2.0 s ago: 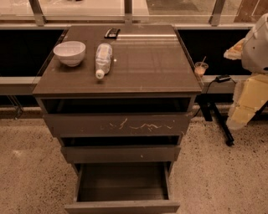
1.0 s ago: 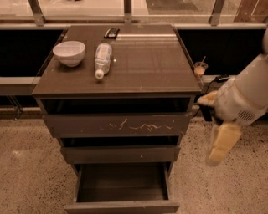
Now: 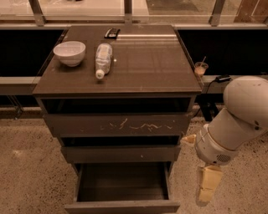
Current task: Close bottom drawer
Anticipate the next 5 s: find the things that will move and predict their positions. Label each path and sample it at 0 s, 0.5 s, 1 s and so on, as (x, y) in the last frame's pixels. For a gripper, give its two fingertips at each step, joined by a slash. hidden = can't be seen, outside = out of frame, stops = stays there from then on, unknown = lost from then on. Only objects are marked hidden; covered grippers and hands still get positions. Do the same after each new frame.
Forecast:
robot gripper with yellow fingers: (181, 140)/(201, 204) (157, 149)/(171, 207) (147, 153)/(158, 207) (136, 158)/(147, 209) (130, 162)/(139, 211) (127, 167)/(132, 212) (129, 169)/(133, 212) (131, 181)/(139, 212) (130, 199)/(133, 211) (131, 203)/(132, 209) (131, 207)/(131, 210)

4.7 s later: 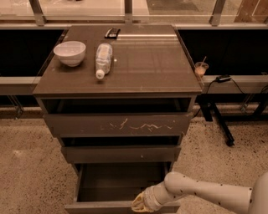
gray-brown drawer: (122, 189) (122, 189) (122, 189) (122, 187) (122, 183) (122, 180) (122, 180) (122, 180) (123, 176) (123, 169) (123, 166)
robot gripper with yellow fingers: (132, 205)/(132, 208) (130, 208)/(131, 210) (129, 211)/(130, 212) (129, 210)/(130, 212) (130, 202)/(133, 212) (131, 199)/(134, 212) (135, 202)/(137, 210) (141, 201)/(141, 204) (144, 194)/(143, 206) (146, 185)/(144, 211) (147, 183)/(145, 201)

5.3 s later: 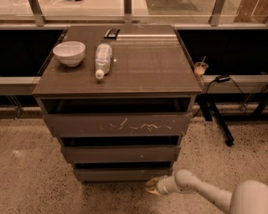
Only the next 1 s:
robot gripper with yellow fingers: (146, 184)/(146, 189) (146, 181)/(146, 191) (148, 171)/(148, 205)

